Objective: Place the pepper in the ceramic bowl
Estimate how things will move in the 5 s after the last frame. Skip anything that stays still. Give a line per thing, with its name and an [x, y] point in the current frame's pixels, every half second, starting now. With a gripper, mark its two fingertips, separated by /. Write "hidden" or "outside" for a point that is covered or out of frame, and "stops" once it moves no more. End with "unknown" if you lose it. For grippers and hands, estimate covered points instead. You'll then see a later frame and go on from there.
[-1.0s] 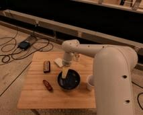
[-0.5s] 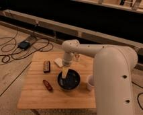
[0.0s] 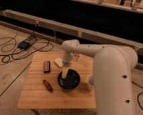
robot's right gripper: [63, 79]/[64, 68] [63, 79]/[64, 68] [63, 79]/[64, 68] [63, 79]/[64, 68] [64, 79]/[64, 68] [60, 80]/[61, 68] [54, 86]/[56, 72] [48, 92]/[51, 77] [46, 93]/[48, 79] [46, 93]/[48, 79] [48, 88]/[49, 81]

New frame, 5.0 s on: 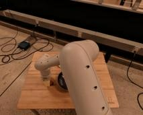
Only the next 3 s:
dark red pepper: [47, 83] [46, 82] [46, 78] [51, 73] [59, 72] [65, 74] [68, 75]
robot's right gripper: [48, 88]/[49, 81] [48, 83]/[48, 83] [47, 80]/[47, 79] [52, 75]/[52, 74] [60, 75]/[60, 73] [64, 82]/[67, 71] [67, 84]/[70, 71]

